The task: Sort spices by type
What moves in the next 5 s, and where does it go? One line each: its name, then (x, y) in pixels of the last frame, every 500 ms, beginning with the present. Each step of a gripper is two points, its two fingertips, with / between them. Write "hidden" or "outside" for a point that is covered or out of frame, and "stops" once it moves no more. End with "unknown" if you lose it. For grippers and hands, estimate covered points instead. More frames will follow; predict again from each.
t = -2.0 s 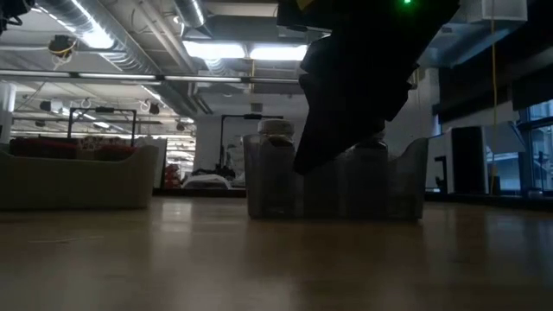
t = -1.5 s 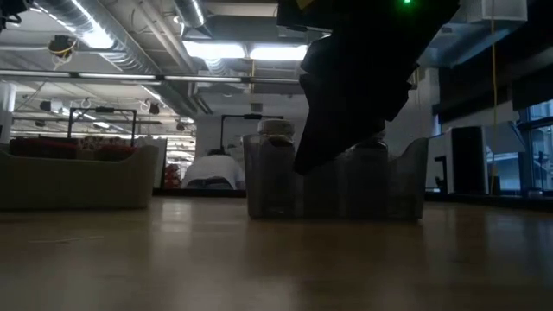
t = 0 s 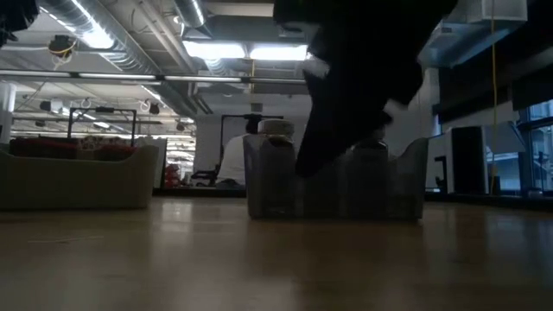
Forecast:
red smoked paprika tin: hidden hidden hidden hidden hidden hidden hidden hidden hidden (529, 145) (429, 130)
robot's left gripper: outside outside outside (161, 13)/outside stops
robot's right gripper: (301, 171)/(317, 149) (407, 64)/(409, 72) outside outside outside outside outside outside outside (544, 135)/(540, 156) (391, 113)/(401, 142)

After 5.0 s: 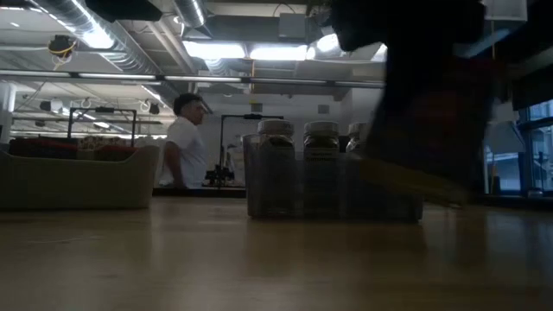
red smoked paprika tin: (429, 130) (378, 116) (357, 123) (381, 161) (368, 176) stops
robot's left gripper: (161, 14)/outside (161, 14)/outside (161, 12)/outside (165, 13)/outside (167, 14)/outside (179, 5)/outside (250, 62)/(238, 31) (323, 109)/(333, 90) (347, 128)/(363, 110) (359, 151)/(379, 138) (361, 151)/(371, 146)
robot's right gripper: (391, 113)/(401, 142) (333, 95)/(342, 127) (331, 86)/(332, 119) (364, 142)/(363, 157) (328, 153)/(332, 168) (349, 37)/(346, 70) (404, 16)/(407, 37) (390, 34)/(405, 44) (393, 47)/(408, 55) stops

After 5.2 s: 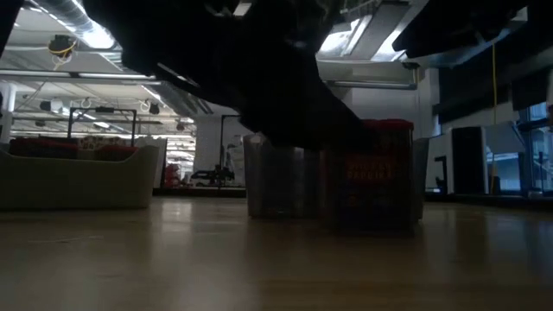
red smoked paprika tin: (367, 175) (340, 102) (209, 28) (128, 52) (116, 126) (117, 150) (117, 163) (115, 169) (113, 173) stops
robot's left gripper: (361, 149)/(370, 143) (341, 91)/(348, 77) outside (135, 39)/(132, 26) (121, 104)/(125, 101) (122, 126)/(126, 125) (122, 142)/(126, 144) (123, 137)/(130, 138) (127, 97)/(122, 87) (116, 91)/(102, 75) (118, 91)/(103, 77)
robot's right gripper: (394, 48)/(408, 55) (394, 48)/(408, 56) (394, 48)/(408, 56) (394, 48)/(408, 56) (394, 48)/(408, 56) (394, 48)/(408, 56) (394, 48)/(408, 55) (390, 58)/(405, 63) (392, 60)/(404, 66) outside/(460, 30) outside

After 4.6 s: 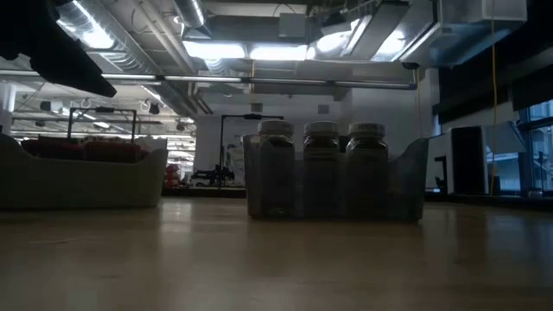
robot's right gripper: outside/(531, 34) outside outside outside outside outside outside outside outside outside outside

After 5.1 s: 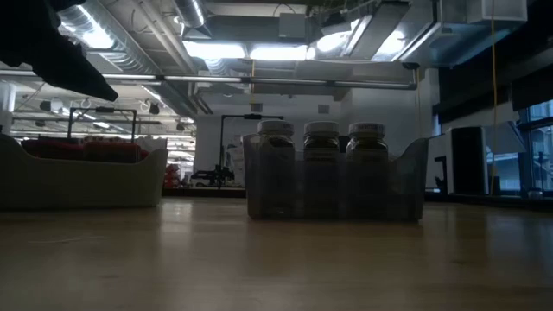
glass spice jar with white lid: hidden hidden hidden hidden hidden (362, 104) (375, 145) (381, 162) stops
robot's right gripper: outside outside outside (475, 77)/(473, 92) (348, 29)/(352, 41) (336, 85)/(341, 87) (350, 127)/(355, 126) (356, 141)/(364, 141) (382, 25)/(380, 64) outside/(381, 14) outside/(369, 28)

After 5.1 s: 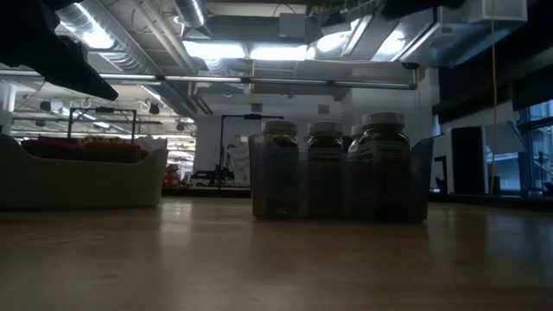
robot's right gripper: outside/(380, 21) outside outside outside outside outside outside outside outside outside outside

